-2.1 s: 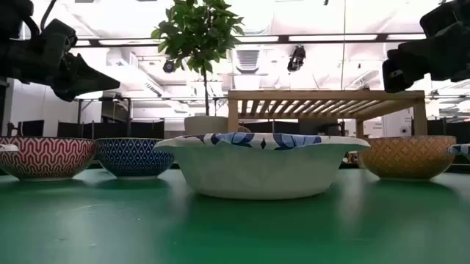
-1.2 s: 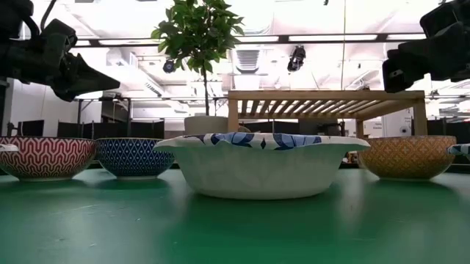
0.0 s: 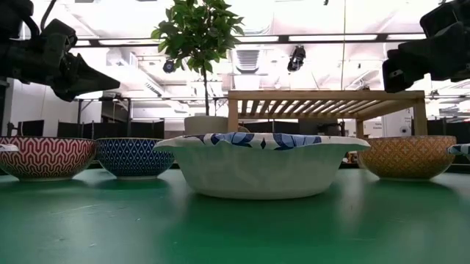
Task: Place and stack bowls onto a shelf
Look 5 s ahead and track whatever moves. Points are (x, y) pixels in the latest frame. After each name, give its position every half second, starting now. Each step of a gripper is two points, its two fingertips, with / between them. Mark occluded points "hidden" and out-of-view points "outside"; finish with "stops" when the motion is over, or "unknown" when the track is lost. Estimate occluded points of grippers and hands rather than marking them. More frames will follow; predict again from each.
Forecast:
white paper bowl with blue floral rim: (6, 150) (6, 150) (6, 150) (6, 150) (6, 150) (6, 150) (6, 150) (6, 150) (6, 150) (6, 150) (13, 136)
robot's left gripper: (117, 85)/(117, 85) (117, 85)/(117, 85) (117, 85)/(117, 85) (119, 74)/(119, 74) (118, 43)/(118, 43) (126, 7)/(126, 7) (133, 19)/(133, 19) outside outside outside outside
robot's right gripper: (395, 69)/(388, 72) (395, 68)/(388, 72) (376, 67)/(372, 71) (355, 34)/(353, 40) (330, 43)/(329, 47) (323, 20)/(322, 23) (324, 3)/(323, 7) (323, 10)/(323, 13) (323, 11)/(322, 15) stops

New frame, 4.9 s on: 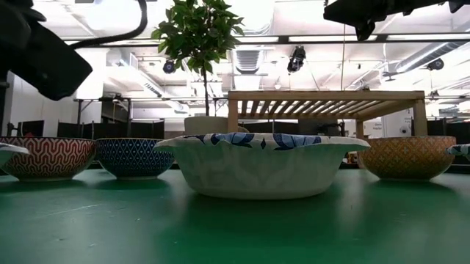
white paper bowl with blue floral rim: (7, 154) (37, 65) (198, 6) (242, 44) (259, 71) (265, 79) (268, 82) stops
robot's left gripper: outside outside outside (243, 51)/(243, 51) (253, 79)/(253, 79) (258, 81)/(258, 86) (249, 64)/(249, 75) (226, 28)/(220, 21) (180, 11)/(178, 5) (149, 8)/outside (136, 13)/(129, 2)
robot's right gripper: (323, 12)/(322, 16) (326, 24)/(325, 27) (337, 30)/(334, 35) (339, 44)/(336, 48) (339, 45)/(336, 49) (339, 45)/(336, 49) (336, 48)/(333, 52) (322, 46)/(320, 50) (279, 39)/(278, 44) (233, 18)/(233, 23) (179, 34)/(181, 38)

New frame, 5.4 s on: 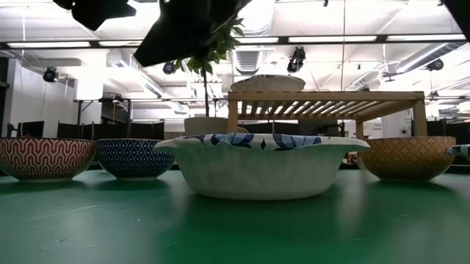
dark blue patterned bowl: (135, 158) (135, 158) (135, 158) (136, 158) (138, 158) (145, 127) (180, 81) (243, 81) (305, 81) (342, 82) (340, 82)
robot's right gripper: (141, 58)/(144, 61) (115, 100)/(121, 101) (125, 126)/(132, 122) (126, 136)/(132, 132) (130, 144)/(132, 143) (133, 127)/(133, 127) (178, 9)/(178, 9) (290, 35)/(291, 35) (323, 70)/(324, 70) (326, 83)/(326, 83) (321, 84)/(323, 83)

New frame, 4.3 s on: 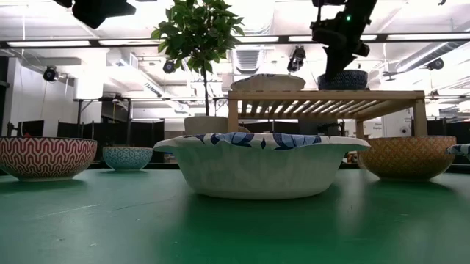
white paper bowl with blue floral rim: (261, 164) (261, 164) (261, 164) (261, 164) (261, 164) (261, 164) (256, 160) (243, 159) (228, 162) (213, 165) (206, 85)
robot's left gripper: (134, 11)/outside (134, 12)/outside (134, 12)/outside (134, 14)/(128, 0) (137, 20)/(131, 8) (139, 9)/outside stops
robot's right gripper: (327, 80)/(327, 80) (323, 84)/(323, 84) (315, 72)/(321, 72) (295, 29)/(297, 35) (296, 17)/(292, 28) (300, 37)/(287, 52) (371, 136)/(343, 140) (345, 141)/(323, 140) (316, 140)/(298, 136) (300, 155)/(282, 148) (285, 143)/(284, 143)

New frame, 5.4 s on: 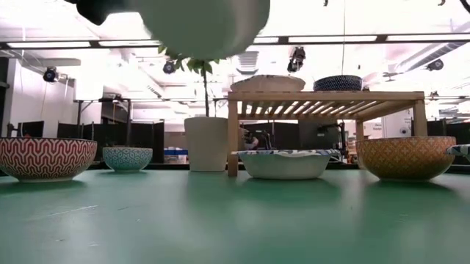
white paper bowl with blue floral rim: (200, 16) (254, 20) (273, 63) (272, 74) (271, 78) (271, 81) stops
red patterned bowl: (45, 158) (45, 158) (45, 158) (45, 158) (45, 158) (45, 158) (45, 158) (45, 158) (45, 158) (45, 158) (96, 111)
robot's left gripper: (140, 8)/outside (140, 7)/outside (140, 7)/outside (140, 7)/outside (140, 7)/outside (140, 7)/outside (140, 32)/(137, 16) (76, 108)/(73, 107) (54, 134)/(46, 136) (47, 163)/(43, 164) (65, 131)/(65, 131)
robot's right gripper: outside (273, 8)/(273, 8) (286, 64)/(286, 64) (284, 68)/(283, 67) (284, 60)/(284, 58) (277, 11)/(277, 13) outside/(300, 3) (312, 19)/(308, 23) (317, 19)/(313, 23) (317, 19)/(313, 23) (325, 33)/(321, 36)

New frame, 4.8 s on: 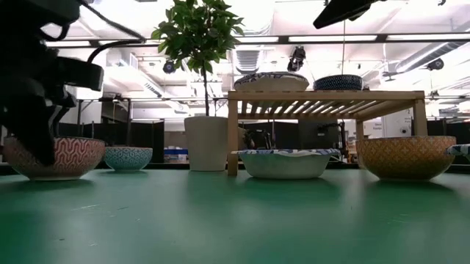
red patterned bowl: (54, 158) (143, 59) (217, 7) (269, 9) (292, 25) (299, 34) (303, 38) (312, 35) (319, 48) (326, 61) (329, 68)
robot's left gripper: (47, 162)/(46, 162) (137, 59)/(137, 59) outside (275, 7)/(275, 7) (300, 19)/(300, 19) (307, 39)/(307, 39) (313, 38)/(313, 38) (323, 34)/(323, 34) (339, 61)/(339, 61) stops
robot's right gripper: (318, 21)/(315, 25) (338, 18)/(332, 22) outside outside outside outside outside outside outside stops

